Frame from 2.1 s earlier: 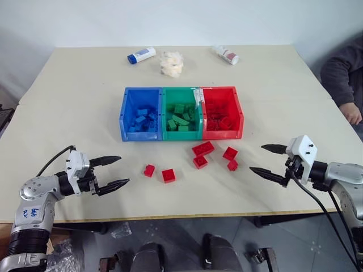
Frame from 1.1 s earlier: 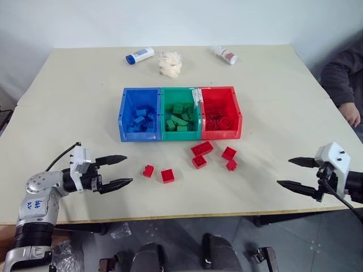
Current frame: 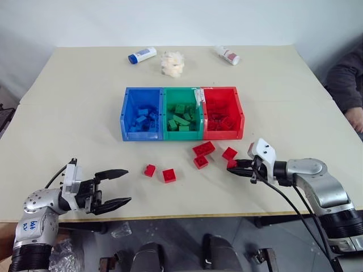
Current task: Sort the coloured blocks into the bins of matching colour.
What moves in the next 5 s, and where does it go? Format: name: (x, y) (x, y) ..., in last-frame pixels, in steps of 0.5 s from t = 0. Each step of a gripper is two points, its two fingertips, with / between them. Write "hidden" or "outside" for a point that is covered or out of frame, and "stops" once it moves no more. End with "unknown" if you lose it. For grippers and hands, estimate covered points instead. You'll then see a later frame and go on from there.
small red block: (232, 164) (229, 136) (222, 109) (211, 116) stops
square red block: (229, 154) (229, 153) (229, 152) (229, 152) (229, 152) (229, 152) (229, 150) (228, 109) (222, 113) (218, 113) (218, 113)
left gripper: (129, 171)/(132, 198) (128, 165)/(131, 191) (127, 159)/(131, 185) (127, 155)/(130, 181) (126, 153)/(130, 178) (129, 159)/(133, 185) (128, 163)/(132, 190) (130, 156)/(134, 182) stops
right gripper: (233, 161)/(226, 169) (230, 132)/(223, 140) (229, 105)/(220, 115) (242, 120)/(230, 140) (270, 155)/(260, 176) (236, 146)/(225, 164) (231, 144)/(222, 154) (231, 99)/(219, 109) (236, 116)/(221, 135) (254, 154)/(244, 175) (226, 156)/(216, 178)

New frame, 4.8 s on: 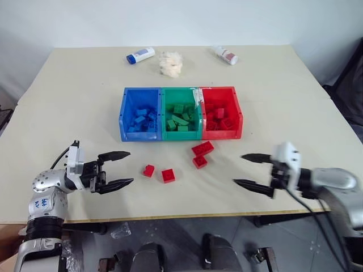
square red block: (199, 162) (199, 162) (213, 132) (225, 107) (222, 116) (219, 119) (220, 119) (215, 117) stops
long red block: (202, 149) (202, 149) (201, 148) (202, 148) (202, 148) (201, 148) (202, 148) (198, 147) (192, 148) (194, 142) (222, 112)
left gripper: (130, 153)/(134, 179) (133, 161)/(136, 188) (133, 159)/(136, 186) (133, 156)/(136, 183) (133, 158)/(136, 184) (132, 157)/(136, 183) (132, 161)/(135, 188) (129, 164)/(133, 192) (129, 162)/(132, 190) (130, 158)/(133, 185) (130, 154)/(134, 180)
right gripper: (240, 157)/(232, 180) (203, 155)/(192, 176) (212, 125)/(203, 139) (227, 104)/(217, 115) (253, 132)/(242, 151) (265, 147)/(254, 170) (230, 148)/(220, 167) (209, 142)/(198, 158) (201, 144)/(193, 156) (204, 141)/(196, 150) (233, 113)/(223, 122)

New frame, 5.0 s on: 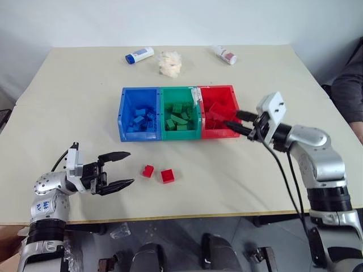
small red block: (208, 116) (208, 116) (209, 116) (208, 116) (210, 116) (211, 116) (213, 116) (214, 116) stops
square red block: hidden (216, 110) (217, 110) (217, 110) (218, 111) (219, 111) (221, 111) (223, 111) stops
square red block: (217, 117) (217, 116) (218, 116) (217, 116) (219, 117) (220, 117) (222, 117) (223, 117) stops
long red block: (222, 112) (217, 122) (217, 125) (217, 125) (218, 125) (219, 125) (221, 125) (223, 125) stops
square red block: (167, 176) (167, 176) (168, 176) (168, 176) (169, 176) (169, 176) (170, 175) (176, 172) (182, 168) (191, 152) (200, 135)
left gripper: (130, 154)/(134, 180) (130, 146)/(134, 173) (128, 143)/(132, 171) (126, 150)/(133, 175) (106, 171)/(120, 193) (123, 173)/(138, 196) (159, 166)/(169, 191) (174, 162)/(182, 184) (183, 160)/(189, 177) (193, 145)/(199, 159) (191, 134)/(197, 152)
right gripper: (233, 113)/(223, 122) (233, 102)/(220, 119) (240, 125)/(230, 146) (250, 149)/(242, 171) (244, 148)/(241, 172) (236, 148)/(238, 175) (238, 153)/(238, 180) (242, 151)/(240, 178) (246, 148)/(241, 174) (254, 143)/(244, 167) (254, 138)/(244, 161)

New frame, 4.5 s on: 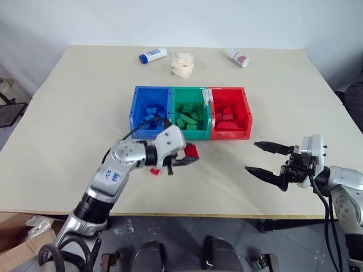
square red block: (191, 152) (200, 135) (209, 119) (214, 109) (214, 109) (214, 109) (215, 109) (217, 109) (220, 109) hidden (214, 108)
small red block: (155, 170) (154, 170) (153, 170) (152, 170) (152, 170) (152, 170) (163, 160) (189, 135) (216, 110) hidden (216, 118)
left gripper: (193, 145)/(199, 159) (191, 134)/(197, 152) (189, 123)/(196, 145) (174, 130)/(182, 154) (166, 142)/(173, 164) (158, 155)/(163, 175) (166, 151)/(171, 166) (194, 120)/(202, 139) (222, 88)/(233, 112) (201, 99)/(211, 123) (153, 126)/(160, 149)
right gripper: (254, 143)/(244, 167) (254, 138)/(244, 161) (255, 133)/(244, 156) (249, 131)/(239, 154) (246, 136)/(239, 160) (243, 141)/(239, 165) (249, 141)/(244, 165) (261, 135)/(250, 157) (273, 129)/(257, 150) (267, 129)/(254, 150) (252, 131)/(245, 154)

